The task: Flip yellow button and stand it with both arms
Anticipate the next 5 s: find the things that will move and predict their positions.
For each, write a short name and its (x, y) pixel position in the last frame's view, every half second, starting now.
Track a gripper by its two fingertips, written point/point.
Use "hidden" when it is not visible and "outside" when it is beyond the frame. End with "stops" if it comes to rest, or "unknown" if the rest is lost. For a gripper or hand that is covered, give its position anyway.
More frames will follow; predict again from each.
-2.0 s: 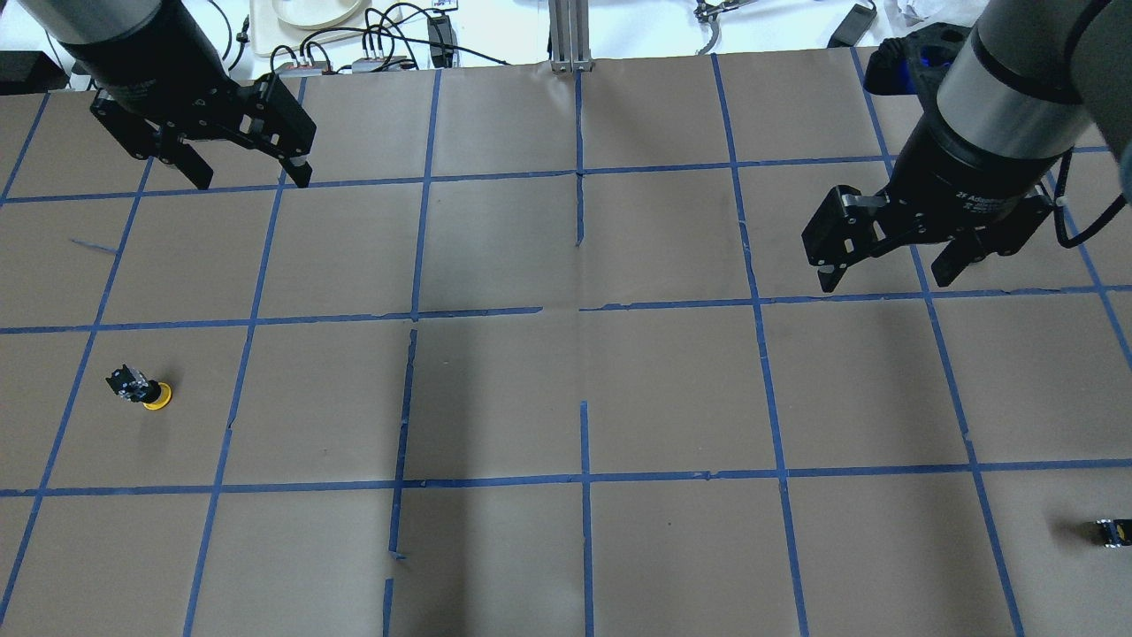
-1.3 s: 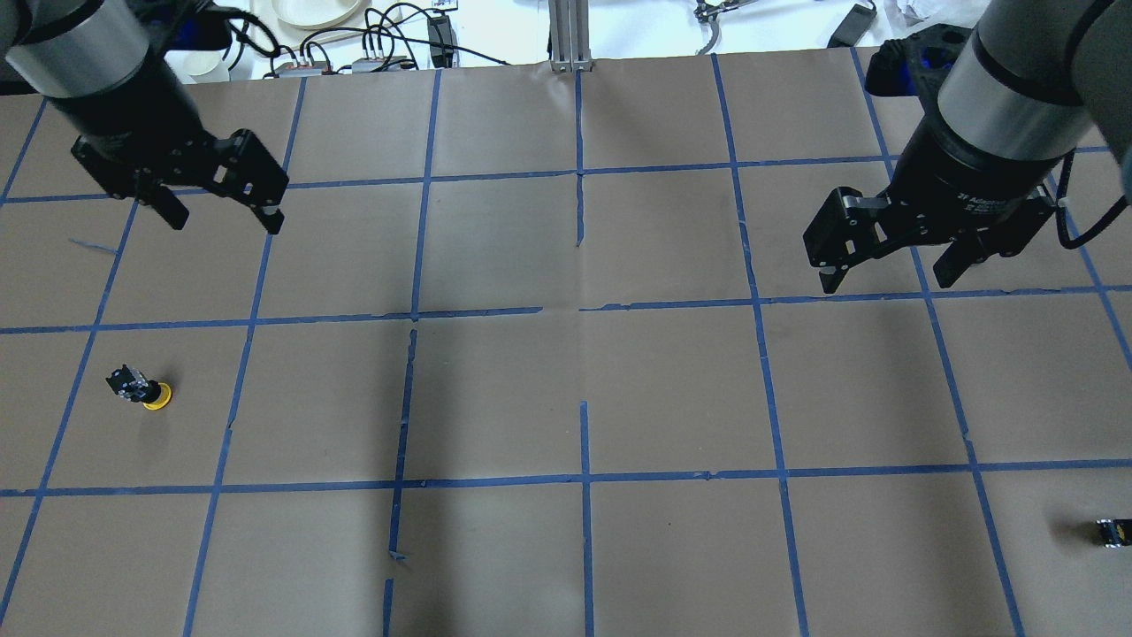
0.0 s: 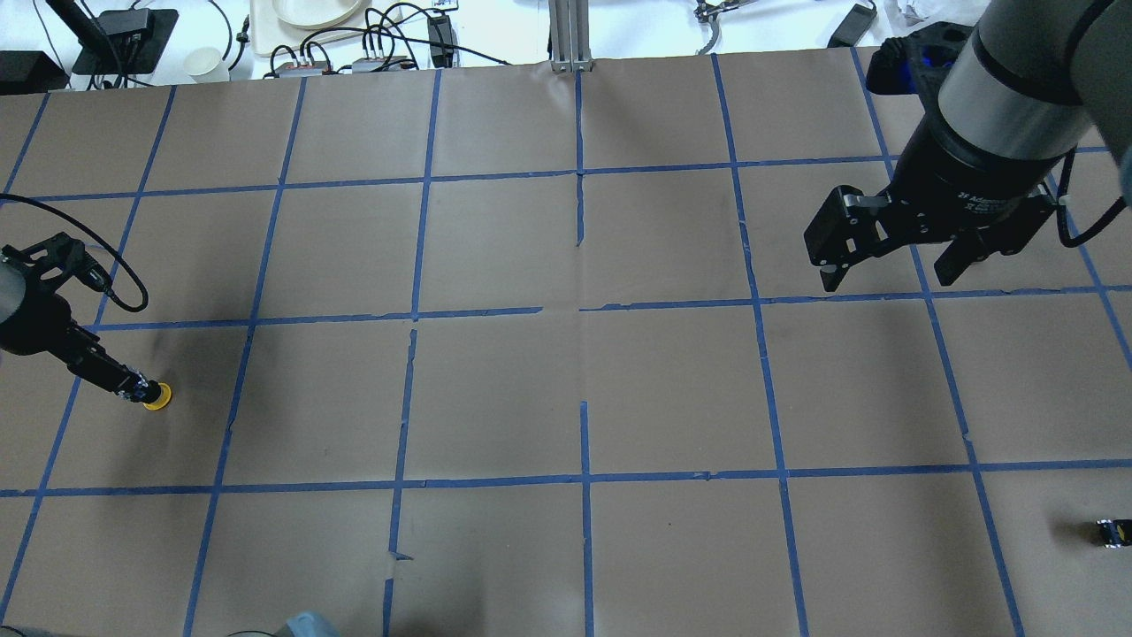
yellow push button: (140, 389) (140, 389) (140, 389) (140, 389) (149, 382) (200, 354) (373, 244) (511, 171) (566, 142) (595, 132) (608, 135)
robot's left gripper: (94, 346)/(133, 382) (115, 355)/(148, 394) (117, 365)/(147, 401) (121, 381)/(139, 403) (124, 375)/(138, 393) (181, 320)/(193, 336) (329, 224)/(345, 231) (496, 180)/(512, 171) (554, 154)/(561, 132) (587, 153)/(587, 123) (595, 158)/(596, 128)
robot's right gripper: (831, 283)/(936, 278) (832, 282)/(937, 278) (829, 281)/(933, 276) (827, 272)/(931, 272) (811, 237)/(911, 261) (735, 187)/(808, 258) (688, 153)/(737, 247) (686, 118)/(719, 220) (692, 75)/(712, 181) (676, 76)/(692, 182) (668, 72)/(681, 176)

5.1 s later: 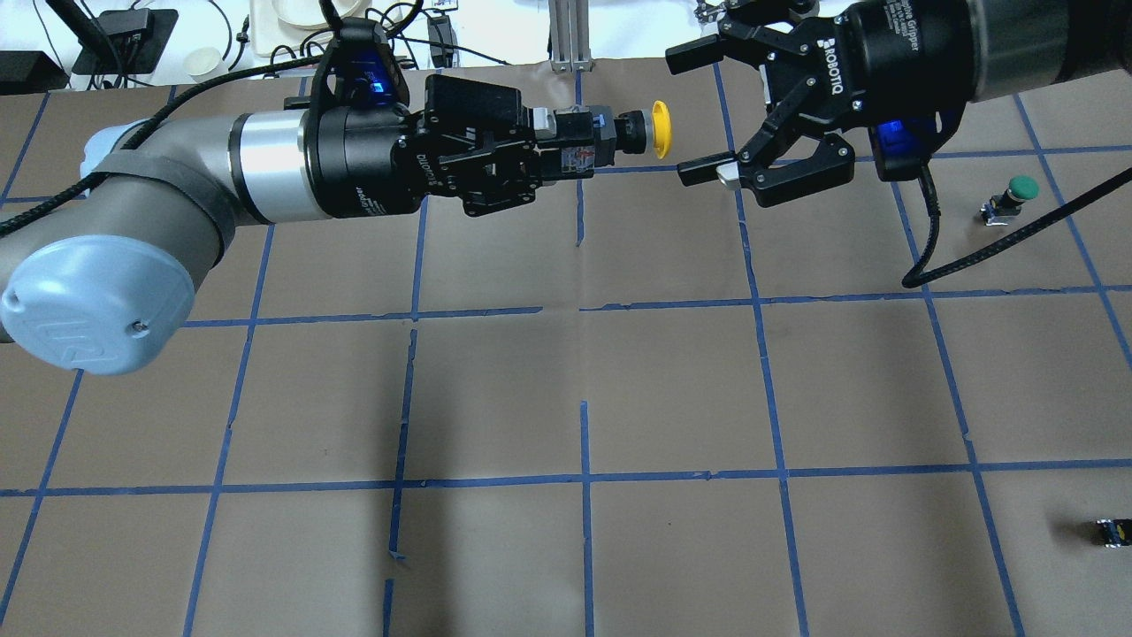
yellow push button: (612, 136) (626, 143) (628, 142) (629, 140) (630, 138) (634, 136) (667, 154) (778, 220) (902, 293) (1008, 315) (1083, 330)
robot's left gripper: (597, 159)/(597, 129) (609, 166)/(610, 136) (610, 166)/(611, 136) (610, 165)/(612, 136) (610, 166)/(612, 136) (597, 184)/(599, 118) (573, 191)/(586, 120) (517, 229)/(564, 197) (393, 239)/(467, 236) (245, 230)/(332, 232) (247, 229)/(334, 226)
robot's right gripper: (666, 70)/(678, 173) (646, 96)/(659, 196) (642, 96)/(655, 194) (637, 110)/(645, 178) (634, 120)/(640, 164) (638, 119)/(643, 163) (688, 132)/(695, 175) (766, 193)/(787, 231) (899, 276)/(933, 291) (1018, 312)/(1044, 305) (1084, 337)/(1099, 318)

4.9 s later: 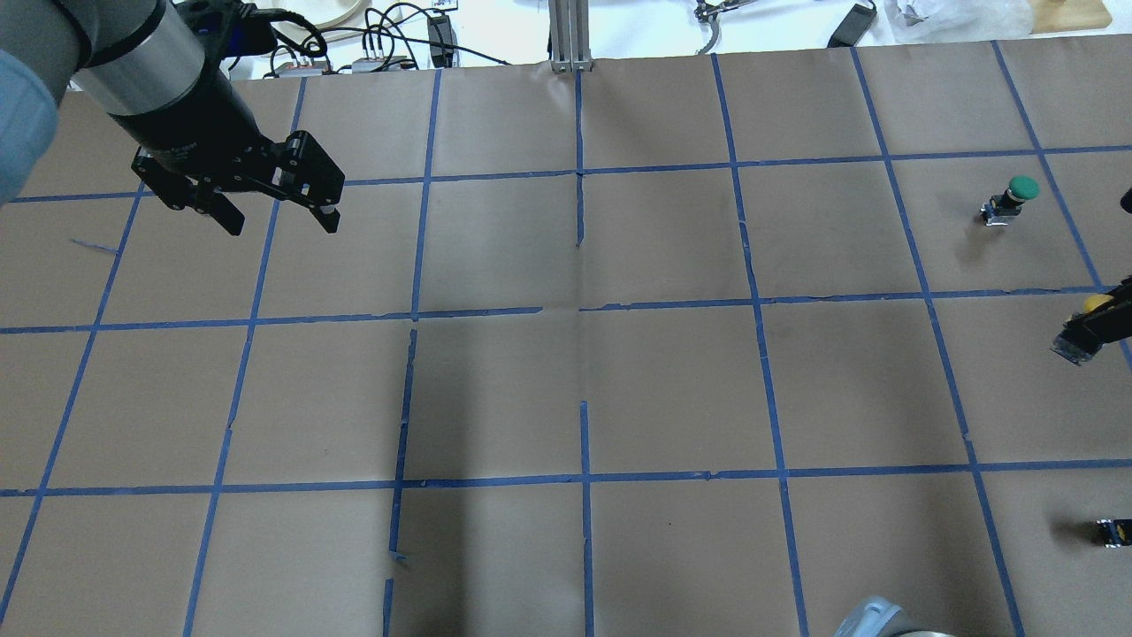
yellow push button: (1084, 331) (1081, 329) (1077, 327) (1073, 326) (1065, 331) (1057, 337) stops
robot's left gripper: (245, 228)/(332, 225) (266, 221)/(351, 219) (282, 217)/(366, 216) (283, 215)/(367, 214) (280, 213)/(364, 213) (279, 212)/(363, 212) (276, 206)/(360, 206) (275, 205)/(360, 204) (276, 202)/(361, 200) stops
robot's right gripper: (1072, 329)/(1091, 312) (1086, 338)/(1095, 316) (1066, 344)/(1069, 321) (1070, 338)/(1071, 315) (1063, 346)/(1060, 321) (1057, 349)/(1053, 325) (1061, 359)/(1054, 319) (1084, 356)/(1080, 300) (1113, 319)/outside (1027, 283)/(1102, 261) (912, 286)/(1011, 285)

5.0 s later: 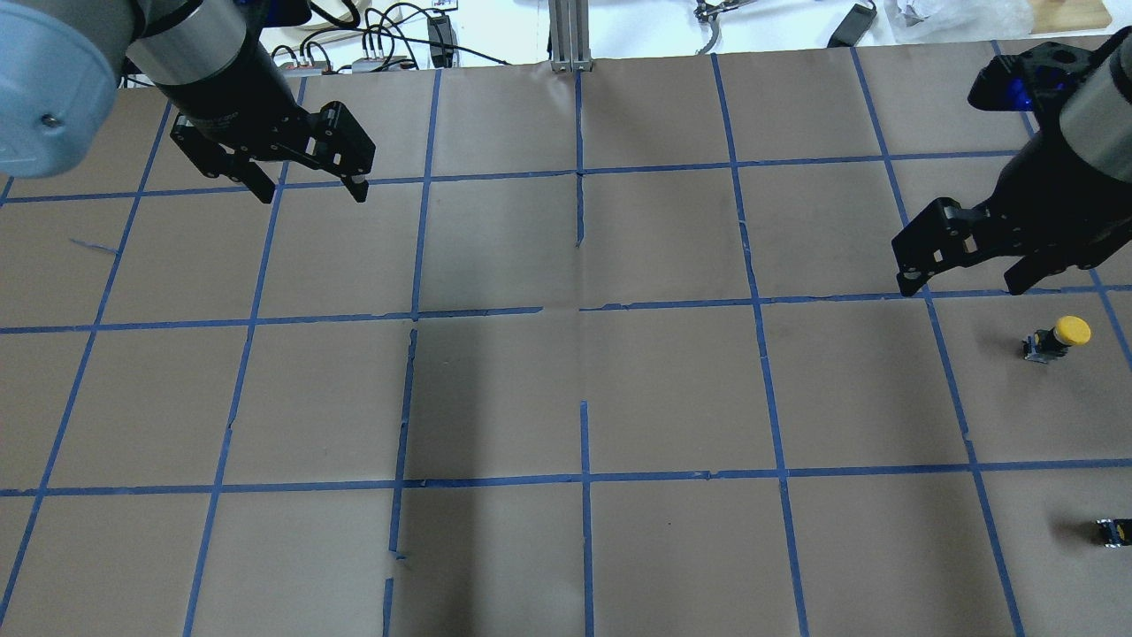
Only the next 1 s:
robot's right gripper: (912, 286)/(1011, 285) (880, 277)/(991, 283) (844, 290)/(952, 293)

